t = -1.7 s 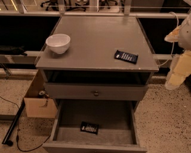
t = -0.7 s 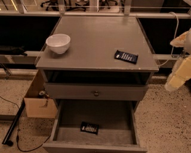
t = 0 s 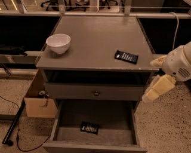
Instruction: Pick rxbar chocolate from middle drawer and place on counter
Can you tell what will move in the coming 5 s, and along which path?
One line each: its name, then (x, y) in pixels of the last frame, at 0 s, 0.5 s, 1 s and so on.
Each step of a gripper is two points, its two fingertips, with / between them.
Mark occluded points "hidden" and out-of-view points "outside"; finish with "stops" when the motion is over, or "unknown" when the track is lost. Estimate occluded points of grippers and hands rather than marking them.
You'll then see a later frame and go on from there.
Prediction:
robot gripper with yellow fingers: (144, 100)/(151, 63) (139, 100)/(148, 66) (131, 105)/(143, 72) (122, 113)/(136, 79) (113, 120)/(129, 87) (113, 120)/(129, 87) (110, 117)/(125, 87) (108, 114)/(122, 89) (110, 117)/(125, 92) (113, 137)/(127, 111) (112, 144)/(126, 117)

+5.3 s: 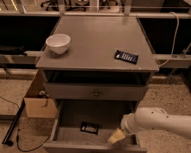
robot gripper with yellow fingers: (110, 142)/(124, 116) (104, 132)/(117, 110) (103, 135)/(115, 112) (103, 143)/(116, 118) (104, 152)/(118, 127) (106, 152)/(118, 130) (107, 152)/(119, 129) (105, 152)/(118, 125) (104, 152)/(117, 123) (101, 147)/(112, 117) (98, 145)/(109, 114)

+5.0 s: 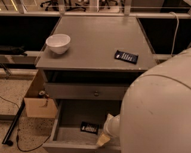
robot gripper with yellow fingers: (98, 145)/(109, 114) (99, 144)/(110, 115) (98, 142)/(109, 114) (96, 142)/(107, 114) (95, 147)/(106, 118) (96, 145)/(106, 116) (97, 129)/(108, 102) (98, 133)/(109, 106) (100, 137)/(110, 111) (101, 140)/(112, 114) (99, 138)/(109, 114)

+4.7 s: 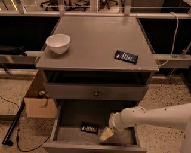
robot gripper with yellow fingers: (101, 140)/(112, 114) (98, 138)/(108, 114) (96, 138)/(105, 116) (95, 139)/(103, 117) (93, 139)/(102, 117) (94, 139)/(102, 117) (92, 140)/(100, 118) (88, 141)/(95, 118) (85, 140)/(90, 118) (86, 134)/(89, 123) (86, 132)/(89, 124)

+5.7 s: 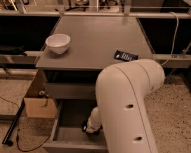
black chocolate RXBAR: (91, 128) (93, 123) (96, 122) (100, 112) (105, 107) (109, 103) (114, 104) (111, 99) (107, 92) (104, 82) (103, 65)
robot gripper with yellow fingers: (87, 131)/(90, 123) (89, 127)/(91, 119) (92, 124)/(95, 117) (96, 115)/(100, 106) (100, 109)/(104, 100) (103, 106)/(108, 96) (107, 108)/(113, 96) (104, 103)/(109, 91) (100, 96)/(105, 84) (97, 86)/(102, 74) (95, 70)/(101, 58)

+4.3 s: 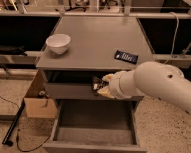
black chocolate RXBAR: (104, 87) (103, 71) (110, 58) (116, 57) (112, 52) (101, 48) (99, 48) (103, 47) stops
robot gripper with yellow fingers: (98, 91)/(102, 79) (96, 75)/(102, 63) (103, 60)/(110, 51) (109, 59)/(115, 49) (106, 55)/(112, 45) (95, 51)/(101, 41) (92, 51)/(98, 40) (97, 50)/(103, 39) stops

